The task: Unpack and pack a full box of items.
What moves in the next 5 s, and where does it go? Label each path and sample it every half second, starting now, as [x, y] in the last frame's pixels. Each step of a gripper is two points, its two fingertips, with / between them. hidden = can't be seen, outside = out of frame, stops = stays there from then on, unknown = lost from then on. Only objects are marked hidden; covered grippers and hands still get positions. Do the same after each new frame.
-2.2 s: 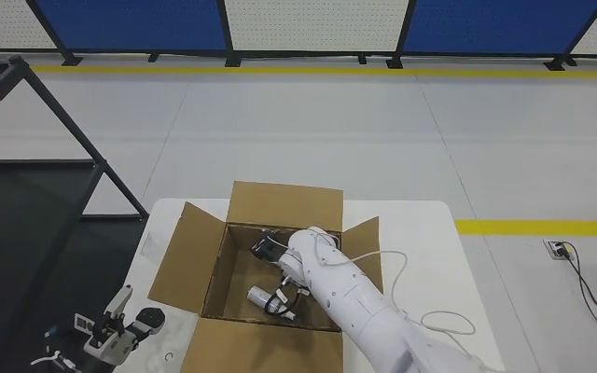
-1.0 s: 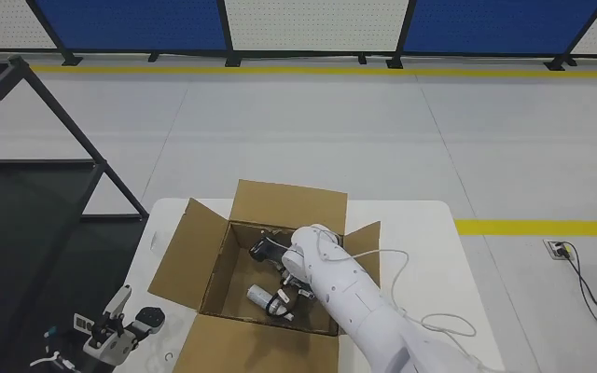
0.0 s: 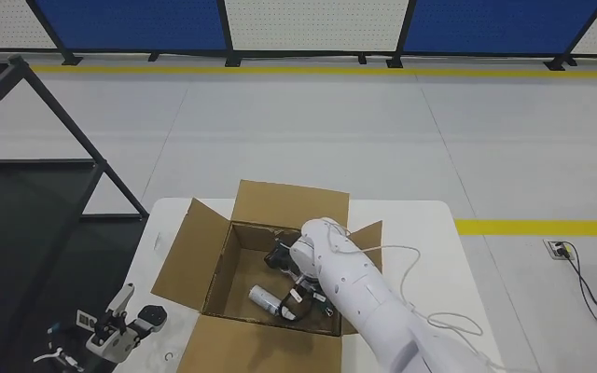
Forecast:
robot's right gripper: [302, 298]/[314, 284] [298, 292]/[309, 280] [299, 294]/[306, 286] [294, 284]/[297, 281] [281, 274]/[284, 271] [297, 291]/[299, 288] [307, 299]/[314, 289] [306, 300]/[317, 287] [307, 301]/[316, 291] [307, 295]/[310, 292] [296, 283]/[298, 280]

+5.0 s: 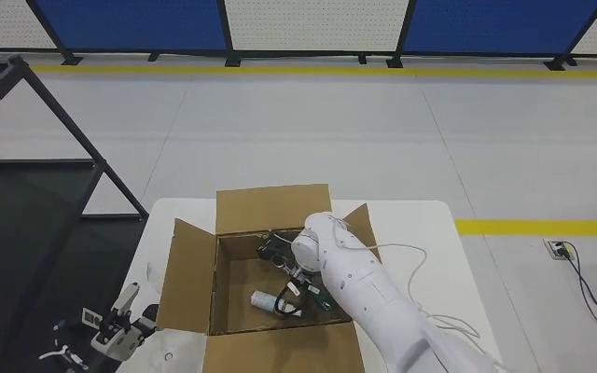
green-handled ratchet wrench: [302, 283] [300, 281] [311, 292] [308, 295] [309, 289] [312, 280] [315, 271] [317, 270] [345, 272] [390, 275] [435, 279]
robot's left gripper: [165, 309]/[132, 284] [167, 309]/[134, 283] [169, 308]/[137, 283] [168, 307]/[134, 282] [167, 306]/[133, 281] [168, 305]/[135, 280] [170, 305]/[139, 279] [170, 305]/[140, 279] [178, 306]/[151, 280] [189, 307]/[166, 280] [194, 305]/[173, 277]
robot's right gripper: [296, 283]/[298, 280] [284, 267]/[287, 265] [296, 283]/[299, 280] [295, 285]/[297, 282] [290, 274]/[293, 271] [293, 264]/[296, 261] [307, 264]/[311, 261] [305, 268]/[309, 265] [342, 255]/[346, 252] [409, 259]/[412, 258] [430, 268]/[434, 267]

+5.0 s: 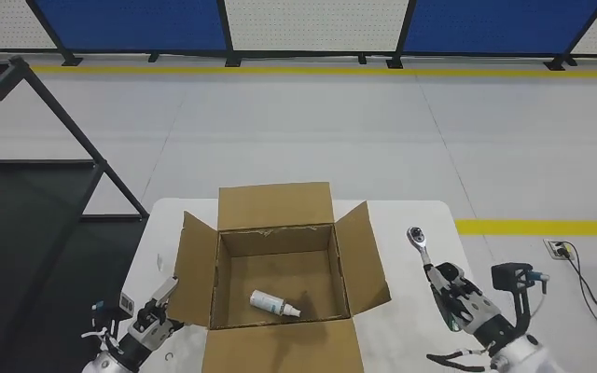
green-handled ratchet wrench: [435, 279] [434, 293] [435, 302] [438, 307] [437, 308] [438, 308] [437, 308] [437, 308] [437, 308] hidden [437, 308]
robot's left gripper: [194, 305]/[173, 277] [192, 302]/[171, 274] [191, 303]/[170, 276] [190, 306]/[168, 279] [191, 307]/[169, 281] [188, 305]/[163, 280] [162, 301]/[125, 277] [133, 302]/[84, 280] [135, 302]/[86, 279] [130, 311]/[86, 286] [136, 313]/[93, 287]
robot's right gripper: [430, 268]/[434, 267] [432, 281]/[435, 282] [432, 293]/[435, 293] [440, 298]/[443, 299] [437, 298]/[445, 300] [434, 286]/[469, 289] [396, 258]/[449, 231] [324, 249]/[376, 206] [313, 256]/[363, 210] [255, 285]/[289, 233] [244, 290]/[277, 246]

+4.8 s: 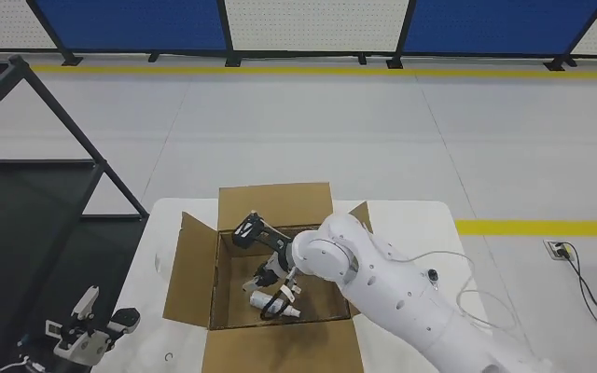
small white bottle: [274, 304] [273, 305] [274, 306] [274, 307] [274, 309] [274, 295] [272, 283] [270, 273] [268, 263] [285, 263] [295, 238]
robot's left gripper: [134, 312]/[91, 287] [137, 312]/[96, 287] [133, 314]/[90, 291] [132, 314]/[89, 292] [131, 314]/[87, 292] [128, 314]/[82, 293] [137, 312]/[95, 290] [139, 311]/[97, 288] [141, 311]/[102, 287] [148, 311]/[111, 287] [154, 313]/[120, 288]
robot's right gripper: [244, 290]/[278, 247] [249, 297]/[282, 251] [257, 312]/[286, 264] [261, 313]/[281, 279] [267, 315]/[280, 292] [272, 306]/[279, 295] [262, 279]/[270, 269] [250, 254]/[258, 244] [249, 264]/[258, 253] [265, 274]/[274, 261] [277, 245]/[290, 234]

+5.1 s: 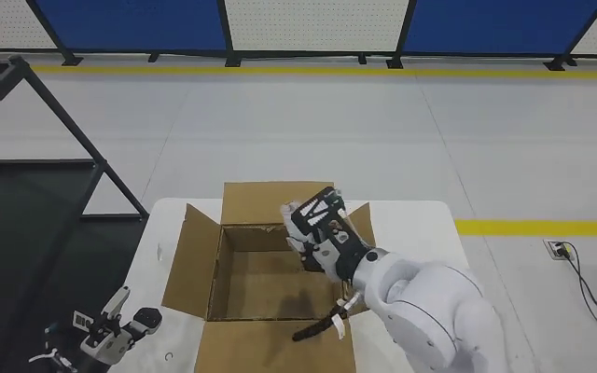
small white bottle: [297, 231] [405, 240] [412, 269] [412, 292] [404, 304] [403, 308] stops
robot's left gripper: [156, 313]/[122, 288] [165, 312]/[136, 287] [165, 310]/[134, 285] [167, 312]/[137, 287] [164, 314]/[133, 289] [165, 315]/[135, 291] [159, 310]/[122, 286] [136, 303]/[89, 271] [94, 296]/[18, 275] [143, 299]/[82, 268] [183, 303]/[137, 271]
robot's right gripper: [292, 237]/[306, 227] [393, 241]/[409, 238] [410, 281]/[423, 284] [399, 293]/[411, 295] [398, 304]/[410, 308] [393, 305]/[413, 310] [398, 284]/[427, 292] [406, 253]/[469, 261] [391, 257]/[458, 256] [372, 266]/[436, 252] [343, 285]/[406, 255]

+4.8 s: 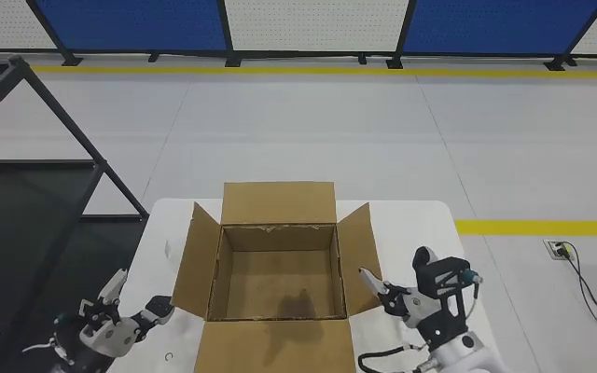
robot's left gripper: [171, 301]/[120, 270] [199, 306]/[163, 271] [213, 309]/[185, 274] [200, 302]/[162, 268] [147, 304]/[96, 271] [154, 314]/[118, 277] [195, 296]/[169, 262] [202, 284]/[188, 260] [186, 274]/[186, 273] [205, 297]/[179, 265] [212, 292]/[178, 256]
robot's right gripper: [358, 272]/[422, 250] [333, 284]/[398, 252] [324, 296]/[392, 249] [273, 318]/[323, 259] [271, 314]/[316, 259] [270, 313]/[314, 259] [267, 315]/[310, 261] [271, 313]/[314, 260] [270, 309]/[312, 256] [270, 307]/[312, 256] [274, 307]/[316, 257]

